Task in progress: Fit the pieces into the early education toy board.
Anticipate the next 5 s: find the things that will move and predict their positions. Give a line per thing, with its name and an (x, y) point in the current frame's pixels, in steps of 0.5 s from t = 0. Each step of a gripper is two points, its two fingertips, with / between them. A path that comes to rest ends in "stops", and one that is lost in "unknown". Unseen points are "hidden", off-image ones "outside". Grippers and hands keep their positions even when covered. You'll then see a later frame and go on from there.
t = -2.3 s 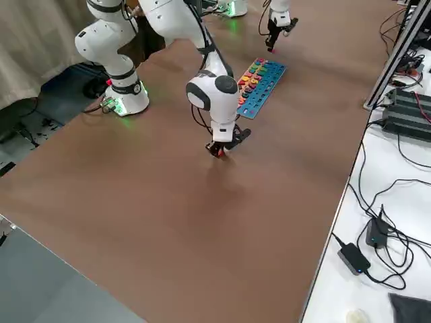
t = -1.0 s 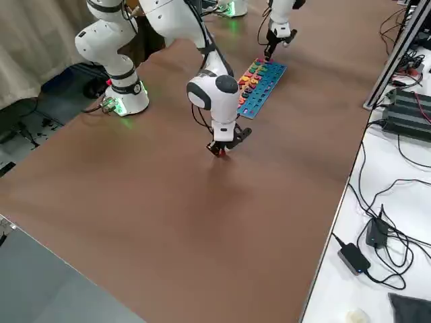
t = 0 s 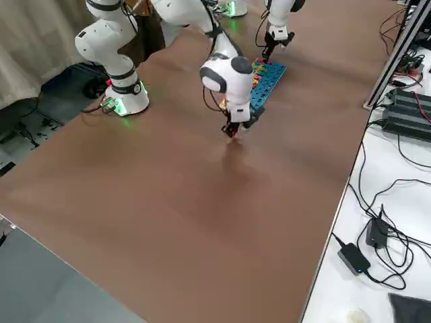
small red piece: (233, 133) (240, 113) (243, 109) stops
left gripper: (231, 137)/(235, 133) (238, 117)/(242, 112) (241, 112)/(244, 108) stops

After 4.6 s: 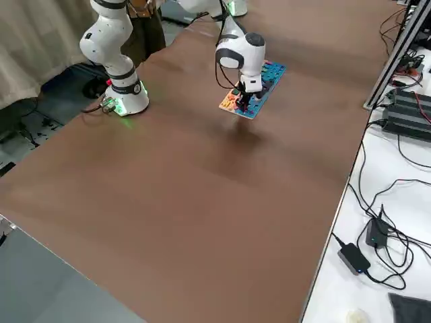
left gripper: (244, 112)/(246, 108) (244, 112)/(247, 108) (244, 112)/(247, 108) (244, 113)/(247, 108) (244, 113)/(247, 108) (244, 113)/(247, 109) (243, 113)/(247, 109) (243, 113)/(248, 108) (241, 115)/(247, 109) (238, 117)/(246, 110) (237, 119)/(245, 111)

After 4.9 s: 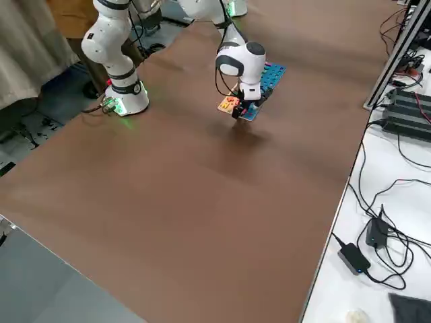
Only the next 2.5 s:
left gripper: (236, 119)/(245, 111) (237, 120)/(245, 111) (239, 118)/(247, 108) (243, 103)/(255, 91) (246, 88)/(262, 75) (235, 82)/(255, 65)

